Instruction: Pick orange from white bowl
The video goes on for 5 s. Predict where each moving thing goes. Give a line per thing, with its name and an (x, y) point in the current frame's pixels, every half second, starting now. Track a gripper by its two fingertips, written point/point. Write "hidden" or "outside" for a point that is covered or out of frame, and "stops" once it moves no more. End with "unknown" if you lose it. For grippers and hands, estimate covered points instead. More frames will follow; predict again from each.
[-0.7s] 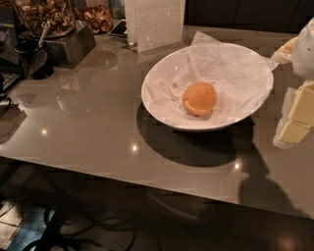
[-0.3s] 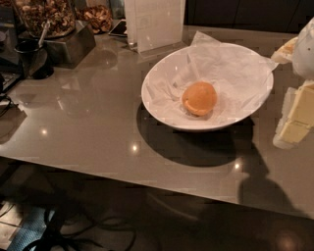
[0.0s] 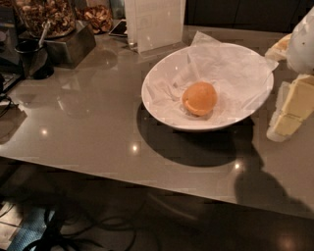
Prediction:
robot gripper: (275, 137)/(267, 57) (264, 129)/(257, 55) (249, 119)/(244, 52) (232, 108)/(230, 48) (225, 103)/(225, 49) (224, 102)/(224, 51) (212, 106)/(215, 55) (203, 108)/(204, 67) (199, 112)/(201, 75) (199, 116)/(201, 80) (199, 116)/(201, 83)

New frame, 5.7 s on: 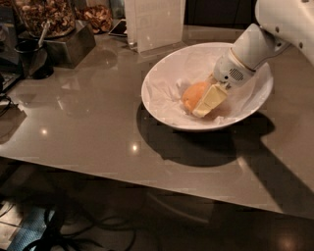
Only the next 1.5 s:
orange: (199, 99) (206, 89) (213, 79) (218, 72)
robot gripper: (197, 114)/(200, 87) (204, 107)/(206, 76) (212, 99)/(212, 65) (216, 94)/(216, 58)

